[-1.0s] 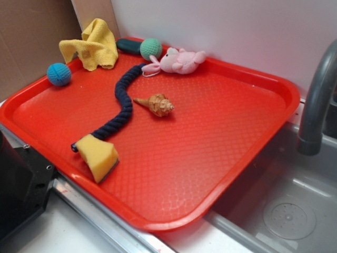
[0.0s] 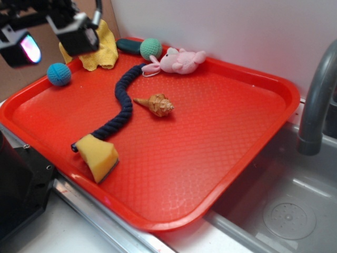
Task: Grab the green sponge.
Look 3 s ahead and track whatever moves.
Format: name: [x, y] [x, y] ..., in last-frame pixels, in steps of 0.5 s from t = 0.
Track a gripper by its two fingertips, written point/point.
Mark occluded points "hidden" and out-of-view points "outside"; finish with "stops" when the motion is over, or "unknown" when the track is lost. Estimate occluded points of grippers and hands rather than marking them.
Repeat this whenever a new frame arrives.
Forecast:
yellow sponge with green scouring pad: [98, 157] [98, 157] [98, 158] [98, 159] [96, 161] [89, 149] [84, 142]
robot's right gripper: [42, 63]/[87, 53] [62, 108]/[112, 101] [77, 140]/[124, 136] [90, 163]/[135, 161] [86, 163]/[119, 160] [87, 163]/[114, 162] [89, 90]/[103, 94]

